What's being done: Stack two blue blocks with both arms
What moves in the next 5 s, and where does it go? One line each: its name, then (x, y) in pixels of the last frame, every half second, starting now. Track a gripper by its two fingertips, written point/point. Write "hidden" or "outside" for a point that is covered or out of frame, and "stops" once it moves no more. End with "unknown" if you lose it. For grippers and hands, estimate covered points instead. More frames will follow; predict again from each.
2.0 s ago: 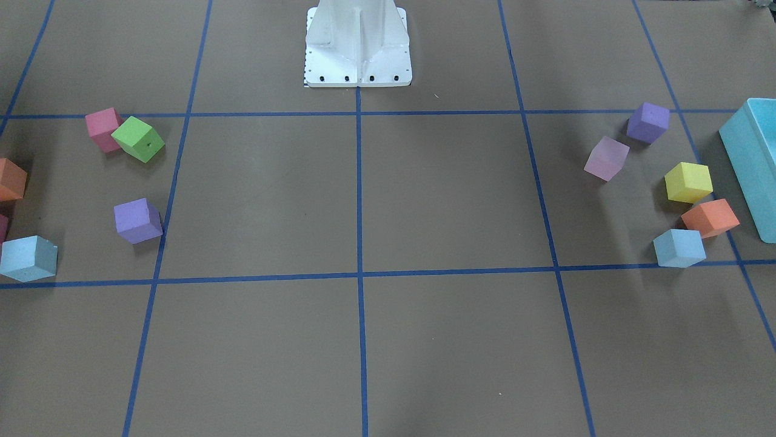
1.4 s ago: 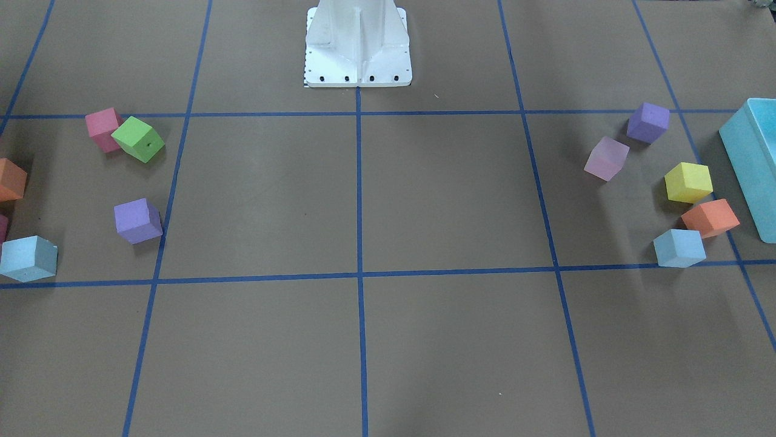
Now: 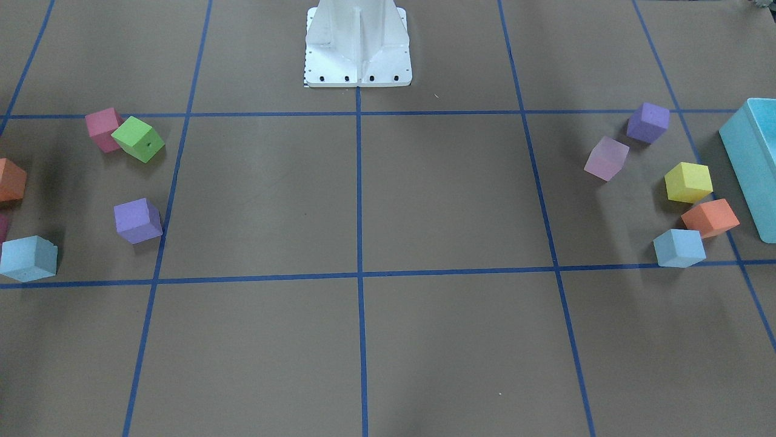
robot's right gripper: outside outside (21, 251)/outside (34, 253)/outside (44, 249)/outside (49, 245)/(1, 259) (52, 242)/(4, 256) (58, 244)/(11, 258) (59, 248)/(12, 262) (58, 253)/(17, 265) (54, 258)/(25, 266)

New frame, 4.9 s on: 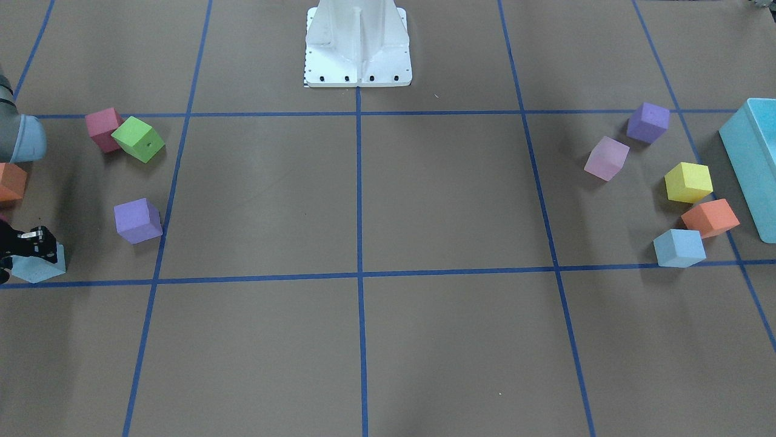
light blue block: (38, 261) (44, 264) (102, 254) (166, 242) (224, 226) (282, 210) (334, 196) (347, 198) (358, 199) stops
robot's right gripper: (54, 258)/(25, 266) (59, 260)/(31, 269) (62, 274)/(33, 283) (172, 244)/(142, 250) (286, 205)/(260, 207) (327, 192)/(303, 194) (350, 193)/(327, 194) (366, 195)/(343, 195) (370, 194)/(339, 194) (363, 205)/(320, 206) (239, 262)/(183, 268)

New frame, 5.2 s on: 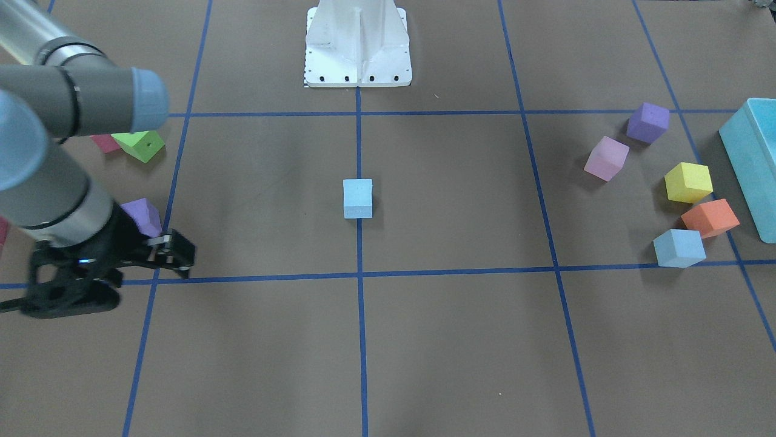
light blue block: (679, 248) (679, 248) (679, 248) (679, 248) (679, 248) (679, 248) (679, 248) (679, 248) (680, 248) (672, 245) (643, 235)
robot's left gripper: outside outside/(743, 221) (737, 251)/(691, 246) (727, 252)/(682, 249) (711, 250)/(668, 246) (708, 251)/(664, 248) (709, 253)/(664, 249) (704, 255)/(661, 250) (695, 255)/(665, 252) (691, 255)/(664, 252) (662, 246)/(634, 243)
robot's right gripper: (167, 270)/(106, 280) outside outside outside outside outside outside outside stops

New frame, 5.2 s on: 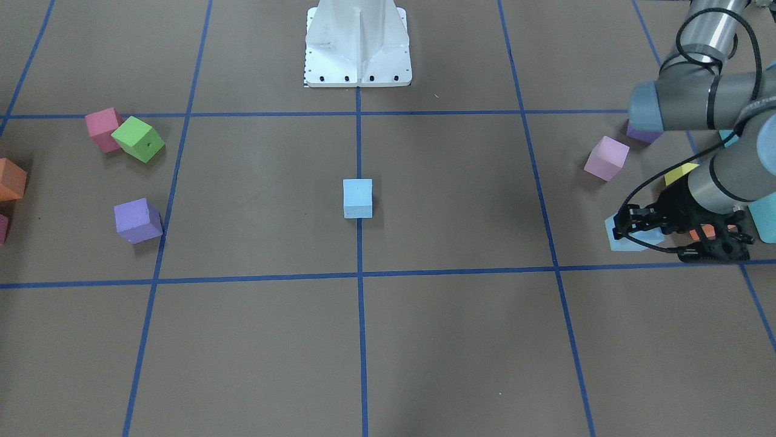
light blue block: (633, 232) (521, 199) (451, 186) (392, 176) (373, 184) (364, 188) (361, 186) stops
robot's left gripper: (642, 235)/(613, 233) (527, 197)/(499, 200) (443, 172)/(415, 176) (406, 174)/(378, 178) (385, 189)/(358, 192) (376, 189)/(349, 191) stops

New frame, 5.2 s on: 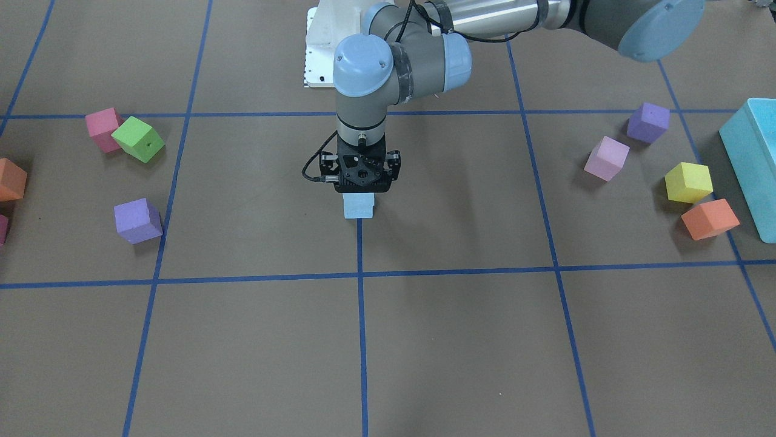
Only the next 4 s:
robot's left gripper: (379, 186)/(343, 186) (376, 176)/(331, 175) (426, 177)/(375, 172) (581, 209)/(528, 197) (701, 207)/(649, 191) (751, 206)/(703, 191) outside/(765, 198) outside outside

